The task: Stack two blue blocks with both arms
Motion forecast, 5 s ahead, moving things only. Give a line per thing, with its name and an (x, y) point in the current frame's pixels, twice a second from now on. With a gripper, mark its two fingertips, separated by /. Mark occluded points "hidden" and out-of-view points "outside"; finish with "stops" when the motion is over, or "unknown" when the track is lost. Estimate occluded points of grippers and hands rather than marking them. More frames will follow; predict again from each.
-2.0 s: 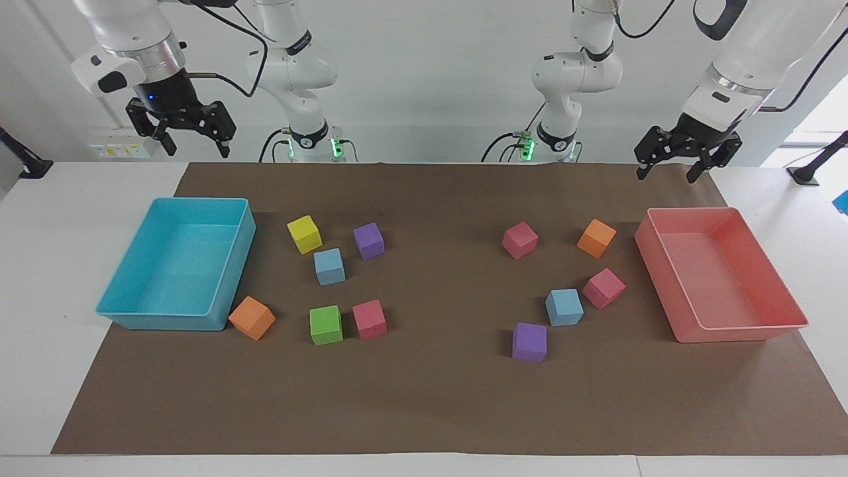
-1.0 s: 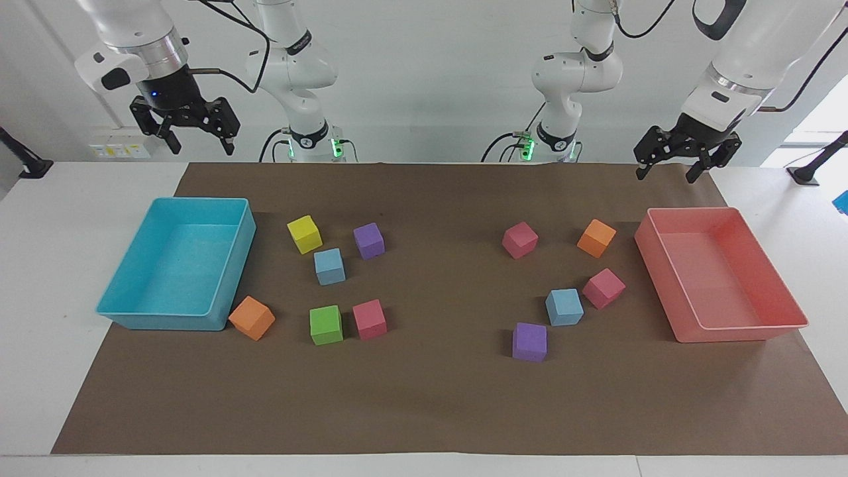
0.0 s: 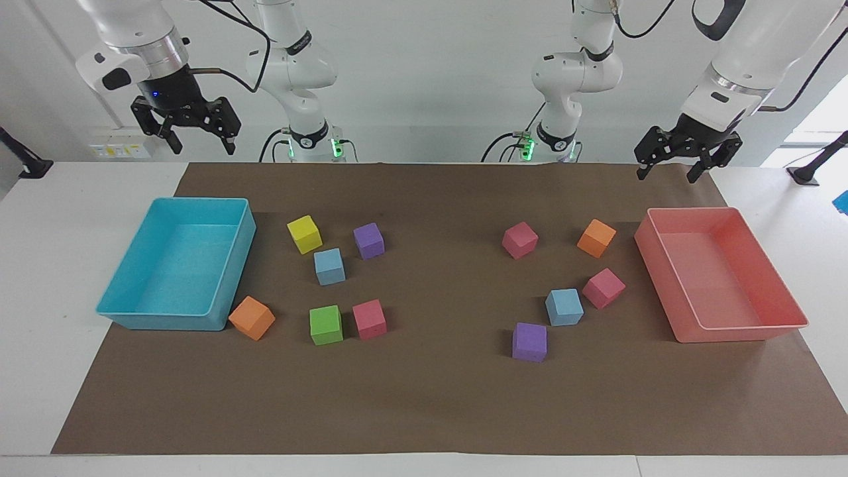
robot's right gripper: (181, 150)/(230, 151) (208, 172)/(256, 171) (234, 205)/(280, 202) (277, 242)/(318, 236) (296, 256)/(334, 249) (308, 267)/(343, 257) (314, 273)/(348, 262) (315, 274)/(346, 263) (320, 273)/(342, 266) (316, 265)/(339, 259) (337, 253)/(362, 249)

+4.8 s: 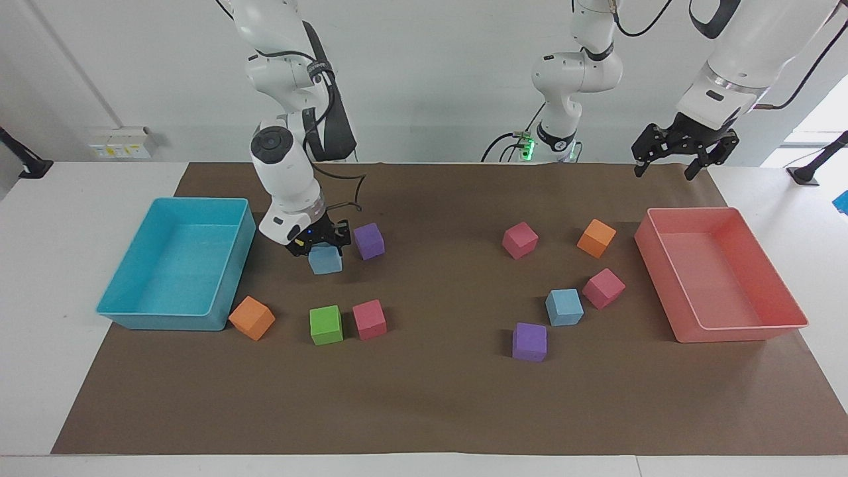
blue block: (325, 257) (347, 251) (398, 260) (441, 268) stops
robot's left gripper: (643, 172)/(690, 174) (643, 172)/(690, 174) (643, 172)/(690, 174) (643, 172)/(690, 174) (643, 172)/(690, 174) (644, 174)/(692, 176) (646, 175)/(694, 178) (646, 176)/(694, 178) (643, 187)/(691, 189) (618, 225)/(663, 227) (583, 270)/(625, 270)
robot's right gripper: (318, 255)/(343, 251) (371, 254)/(396, 251) (414, 265)/(438, 264) (428, 271)/(451, 269) (428, 277)/(451, 275) (427, 278)/(450, 275) (424, 278)/(453, 275) (418, 273)/(455, 269) (402, 252)/(441, 244) (372, 255)/(405, 240) (396, 261)/(402, 258)

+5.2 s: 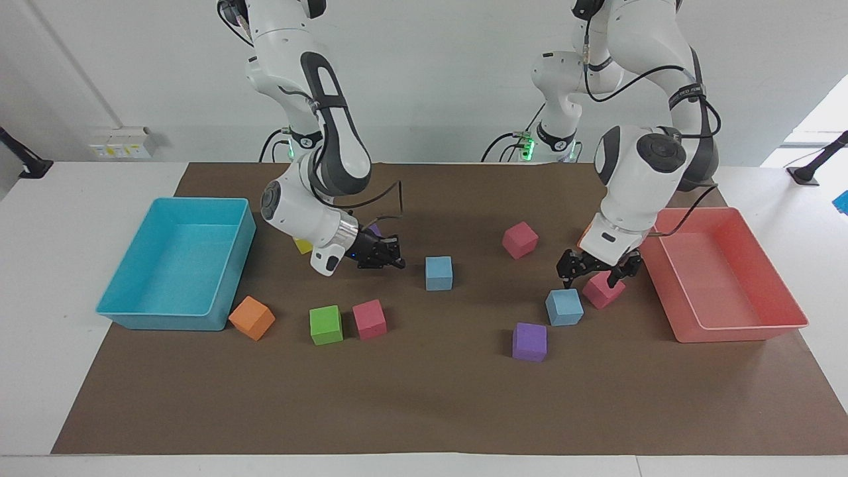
blue block: (564, 306) (564, 306) (564, 306) (566, 307) (565, 306) (557, 293) (523, 275) (470, 259) (447, 256) (443, 259) (441, 262)
robot's left gripper: (571, 287)/(612, 286) (558, 305)/(597, 304) (552, 308)/(589, 306) (551, 308)/(580, 307) (550, 308)/(573, 307) (557, 289)/(582, 288) (500, 272)/(524, 273) (448, 254)/(471, 256) (434, 256)/(457, 257) (431, 261)/(454, 261) (428, 262)/(451, 262)
robot's right gripper: (402, 266)/(402, 266) (409, 274)/(409, 274) stops

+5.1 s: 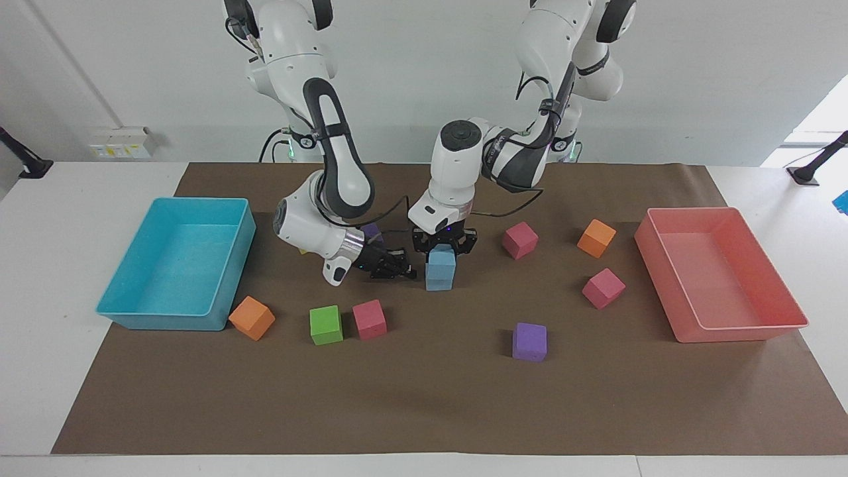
robot's left gripper: (428, 261)/(450, 262) (425, 259)/(447, 259) (426, 258)/(448, 258) (426, 259)/(449, 258) (427, 259)/(449, 259) (428, 260)/(450, 259) (429, 260)/(451, 260) (424, 259)/(457, 258) (422, 258)/(459, 257) (460, 233)/(499, 231) (514, 219)/(554, 218)
robot's right gripper: (414, 277)/(414, 277) (414, 277)/(414, 277) (414, 277)/(414, 277) (414, 277)/(414, 277) (414, 277)/(414, 277) (414, 277)/(414, 277) (414, 277)/(414, 277) (414, 277)/(414, 277) (414, 277)/(414, 277) (413, 279)/(413, 279) (388, 287)/(395, 283)

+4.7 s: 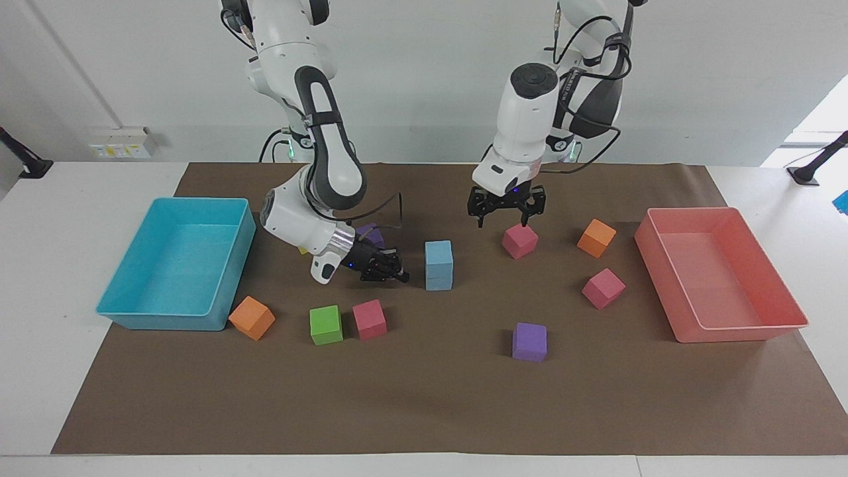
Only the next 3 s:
robot's left gripper: (485, 225)/(525, 224) (538, 218)/(579, 217) (602, 193)/(648, 194) (633, 178)/(680, 180) stops
robot's right gripper: (407, 280)/(407, 280) (365, 289)/(382, 279) (320, 282)/(356, 267) (284, 268)/(326, 256) (225, 239)/(270, 234) (182, 197)/(228, 199) (177, 170)/(225, 172)

